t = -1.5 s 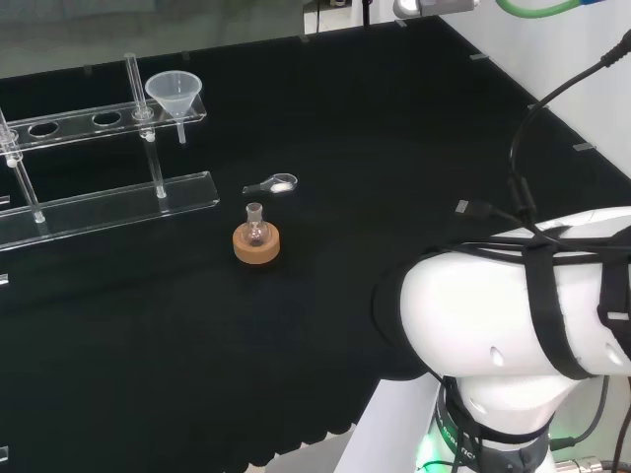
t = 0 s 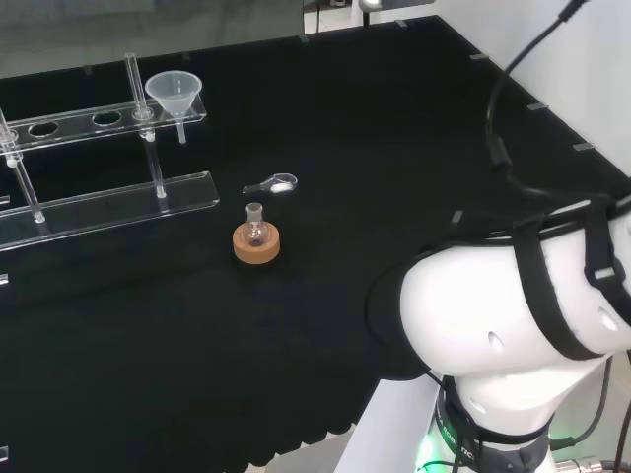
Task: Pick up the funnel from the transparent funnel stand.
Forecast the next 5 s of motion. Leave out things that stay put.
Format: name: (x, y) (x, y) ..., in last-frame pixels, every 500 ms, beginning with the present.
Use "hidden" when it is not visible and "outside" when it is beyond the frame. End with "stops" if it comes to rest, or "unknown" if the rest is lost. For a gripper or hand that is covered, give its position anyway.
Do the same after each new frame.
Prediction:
robot's hand: outside outside outside (194, 7) (177, 37) (164, 57) (161, 74) (160, 79) (159, 91) stops

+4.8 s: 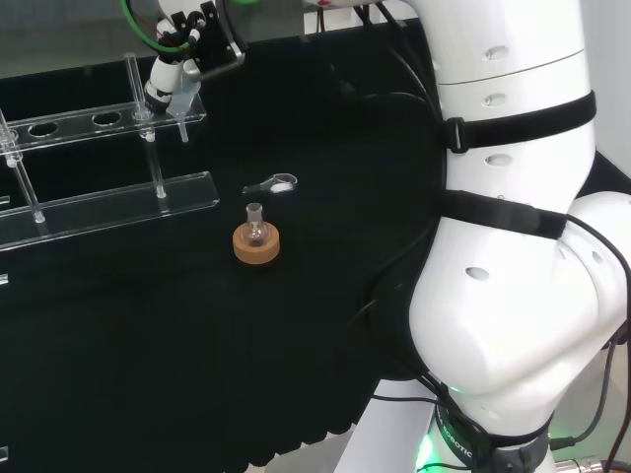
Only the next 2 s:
robot's hand: (159, 84) (155, 86) (157, 98) (171, 102) (179, 94)

